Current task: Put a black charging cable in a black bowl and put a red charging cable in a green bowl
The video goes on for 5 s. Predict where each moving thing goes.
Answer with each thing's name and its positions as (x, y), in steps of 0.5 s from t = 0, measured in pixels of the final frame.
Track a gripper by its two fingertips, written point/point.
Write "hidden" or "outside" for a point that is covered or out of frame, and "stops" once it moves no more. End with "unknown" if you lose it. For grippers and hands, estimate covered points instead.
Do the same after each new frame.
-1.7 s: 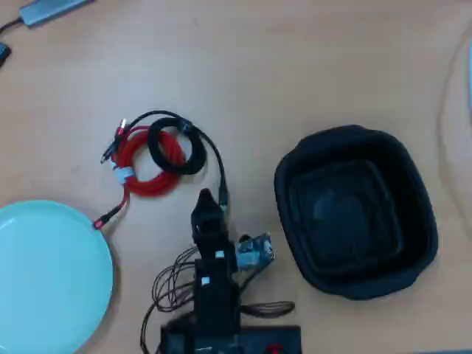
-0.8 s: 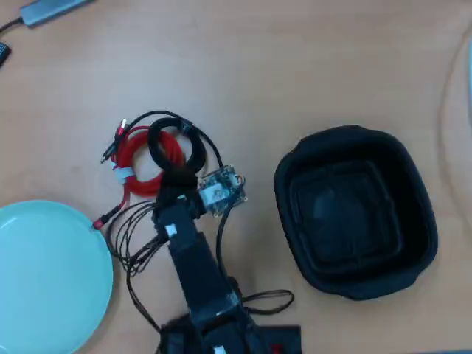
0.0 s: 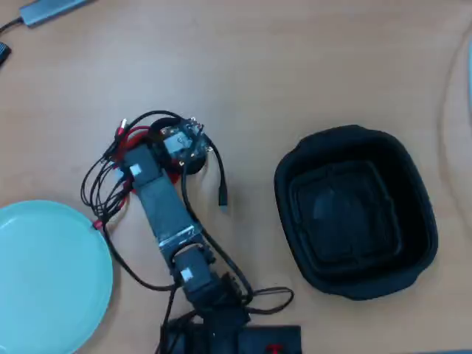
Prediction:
black coiled charging cable: (174, 146) (174, 146) (174, 147) (172, 146) (166, 145) (168, 141) (203, 136) (257, 138) (323, 165) (343, 190) (343, 197)
gripper: (157, 141)/(146, 167) (163, 147)/(147, 169) (159, 142)/(145, 165) (149, 161)/(147, 164) (150, 159)/(148, 162) (159, 155)/(158, 159) (188, 151)/(186, 154) (245, 155)/(244, 159) (306, 179)/(304, 182) (340, 206)/(337, 208) (339, 207)/(336, 209)

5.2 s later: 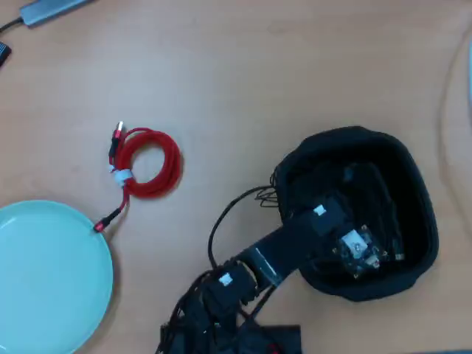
red coiled charging cable: (144, 166) (144, 166) (144, 166) (144, 166) (144, 166) (144, 166) (144, 166) (135, 178) (107, 213) (61, 261) (39, 271)
gripper: (341, 206)/(333, 211) (367, 185)/(343, 202) (243, 113)/(239, 141) (156, 149)/(167, 175) (132, 159)/(151, 178) (145, 161)/(159, 183) (151, 171)/(163, 192) (161, 191)/(161, 191) (114, 209)/(114, 209) (71, 264)/(71, 264) (47, 270)/(48, 270)

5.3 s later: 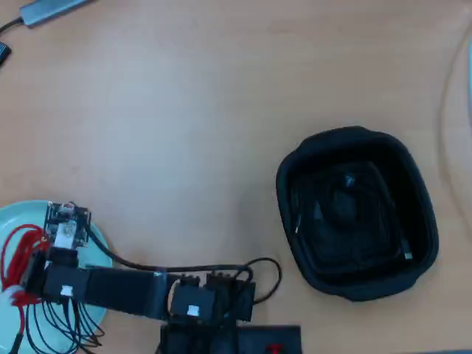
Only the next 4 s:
red coiled charging cable: (34, 271) (46, 285) stops
gripper: (27, 271)/(31, 271) (6, 263)/(47, 275) (91, 165)/(117, 193) (181, 127)/(192, 162) (203, 149)/(210, 184) (207, 180)/(212, 211) (216, 195)/(218, 223) (215, 199)/(217, 227) (215, 199)/(217, 227)

